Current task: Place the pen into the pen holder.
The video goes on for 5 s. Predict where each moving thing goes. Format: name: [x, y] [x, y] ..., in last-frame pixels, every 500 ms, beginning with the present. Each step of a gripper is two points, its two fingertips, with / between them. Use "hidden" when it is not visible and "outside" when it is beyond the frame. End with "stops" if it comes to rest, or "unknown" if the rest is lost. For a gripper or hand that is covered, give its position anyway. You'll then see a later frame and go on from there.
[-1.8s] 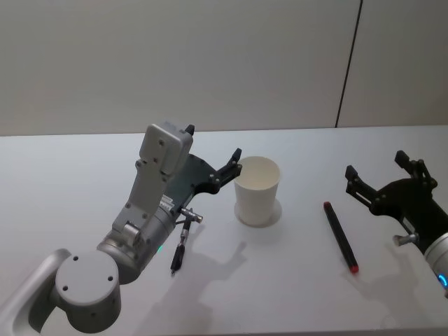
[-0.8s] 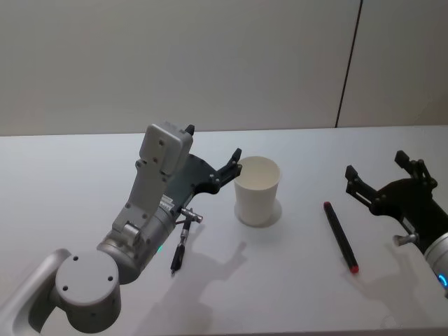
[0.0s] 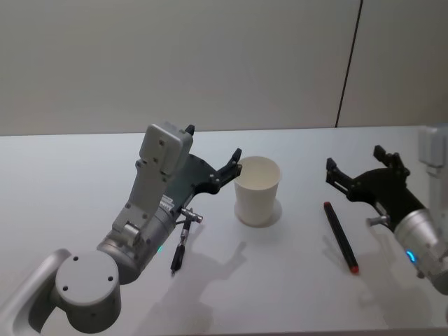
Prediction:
black marker with red ends: [341, 237] [341, 237] [341, 237] [341, 237] [341, 237] [341, 237] [338, 238] [337, 230] [333, 206] [326, 173] [307, 144]
right gripper: [330, 160]/[378, 148] [314, 169]/[359, 159] [314, 186]/[359, 179] [314, 202]/[358, 198] [314, 214]/[356, 209] [318, 221]/[350, 217] [325, 225]/[341, 221] [328, 218]/[339, 215] [324, 193]/[336, 190] [319, 160]/[330, 157] [301, 133]/[312, 128]

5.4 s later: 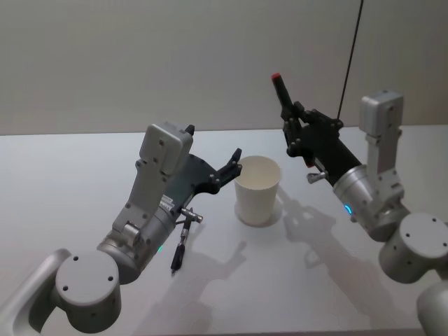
black marker with red ends: [293, 120] [276, 120] [259, 125] [249, 146] [247, 183] stops
right gripper: [286, 111]/[297, 104] [268, 111]/[279, 105] [252, 118]/[262, 111] [239, 126]/[252, 115] [228, 127]/[257, 111] [227, 120]/[263, 103] [235, 103]/[275, 88] [263, 105]/[305, 94] [295, 111]/[339, 104] [328, 118]/[373, 114] [342, 127]/[388, 125]

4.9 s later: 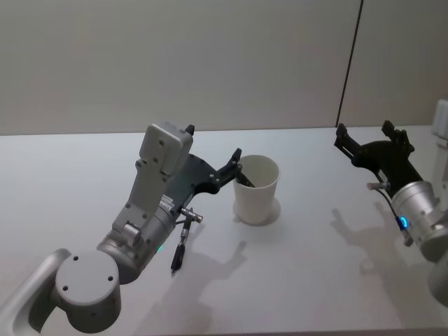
black and clear ballpoint pen: [182, 241] [182, 241] [182, 241] [182, 241] [182, 241] [182, 241] [182, 241] [182, 241] [181, 241] [181, 240] [181, 228]
left gripper: [191, 127]/[239, 150] [188, 129]/[236, 151] [174, 144]/[223, 158] [170, 171]/[215, 182] [168, 197]/[212, 207] [163, 217]/[206, 227] [159, 230]/[200, 240] [158, 239]/[195, 249] [164, 244]/[184, 248] [169, 247]/[180, 247] [169, 237]/[179, 237]
right gripper: [341, 126]/[387, 124] [346, 129]/[393, 127] stops

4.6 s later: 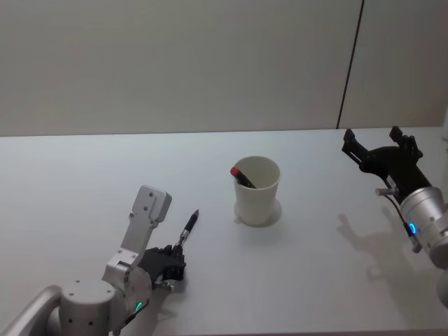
black and clear ballpoint pen: [181, 240] [181, 225] [177, 200] [173, 160] [187, 122] [217, 98] [239, 99] [255, 108] [259, 111] stops
left gripper: [169, 247]/[179, 247] [169, 234]/[179, 234] [166, 212]/[175, 212] [162, 177]/[171, 178] [172, 142]/[181, 146] [196, 120]/[206, 127] [217, 118]/[227, 128] [231, 124]/[241, 135] [235, 125]/[245, 138] stops
right gripper: [349, 131]/[395, 129] [349, 131]/[395, 129] [349, 131]/[395, 129] [349, 131]/[395, 129] [349, 131]/[395, 129] [349, 131]/[395, 129] [347, 131]/[393, 129] [345, 132]/[390, 128] [330, 130]/[372, 122] [312, 129]/[350, 115] [294, 122]/[329, 104]

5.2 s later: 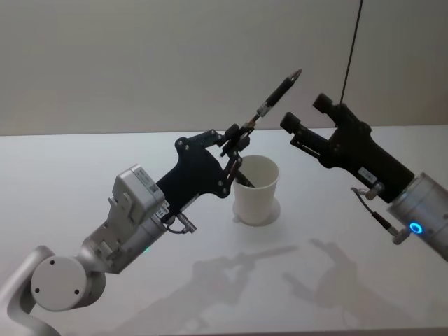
black and clear ballpoint pen: [261, 112] [261, 112] [261, 112] [261, 112] [260, 111] [262, 105] [265, 102] [275, 97] [293, 97] [292, 109] [282, 120]
left gripper: [237, 127]/[247, 139] [237, 127]/[247, 139] [237, 127]/[247, 139] [237, 127]/[247, 139] [237, 126]/[247, 139] [232, 121]/[254, 143] [224, 112]/[262, 152] stops
right gripper: [286, 118]/[320, 99] [275, 111]/[307, 94] [270, 103]/[294, 92] [270, 95]/[283, 89] [270, 93]/[279, 87] [272, 87]/[281, 82] [274, 83]/[283, 78] [283, 80]/[293, 74] [297, 84]/[307, 78] [295, 96]/[305, 91] [284, 106]/[295, 102]

